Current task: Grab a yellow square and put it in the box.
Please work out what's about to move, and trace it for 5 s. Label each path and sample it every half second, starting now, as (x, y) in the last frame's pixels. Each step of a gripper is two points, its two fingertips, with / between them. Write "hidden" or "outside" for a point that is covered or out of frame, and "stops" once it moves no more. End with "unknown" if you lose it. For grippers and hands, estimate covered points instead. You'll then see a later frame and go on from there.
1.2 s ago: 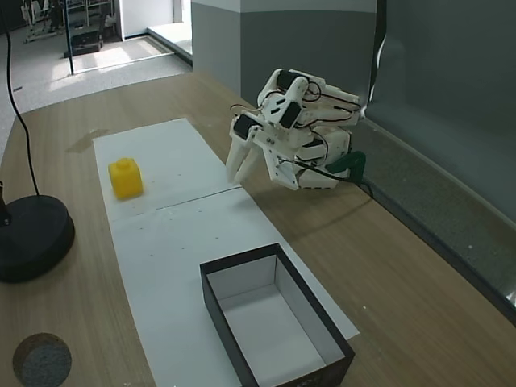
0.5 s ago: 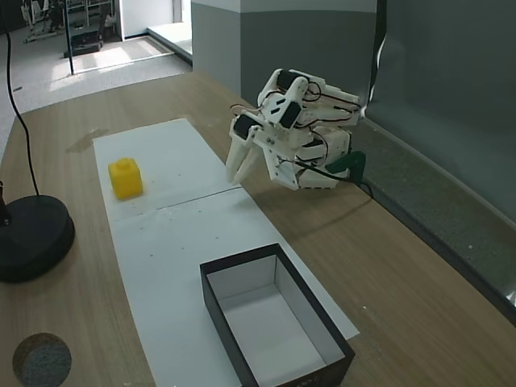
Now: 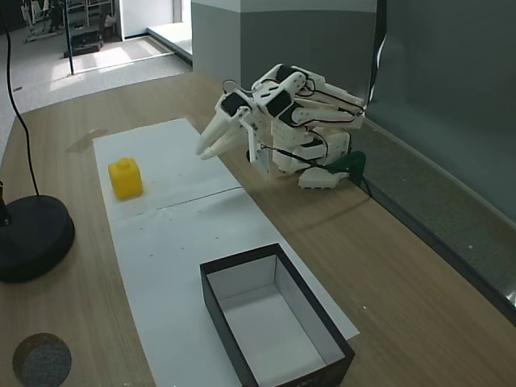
yellow cube: (126, 178) (126, 178) (126, 178) (133, 163) (143, 143) (152, 124) (239, 172) (301, 221) (279, 311) (279, 336) (288, 343)
gripper: (203, 160)/(201, 158) (192, 109)/(166, 82) (156, 135)/(114, 127) (142, 165)/(101, 167) (135, 180)/(116, 181) (149, 140)/(126, 138) (271, 161)/(268, 153) (320, 234)/(326, 242) (319, 232)/(330, 246) (295, 223)/(296, 227) (238, 65)/(238, 65)

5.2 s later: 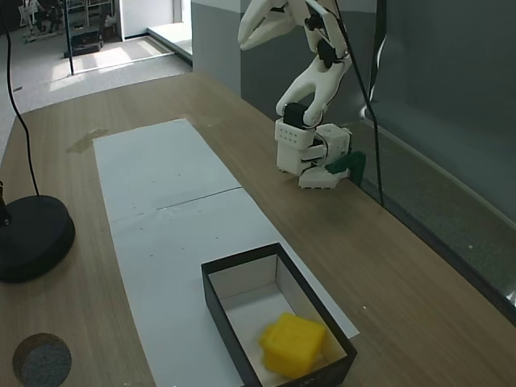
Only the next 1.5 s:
gripper: (245, 49)/(245, 49) (219, 85)/(219, 85) (211, 120)/(211, 120) (219, 183)/(219, 183)

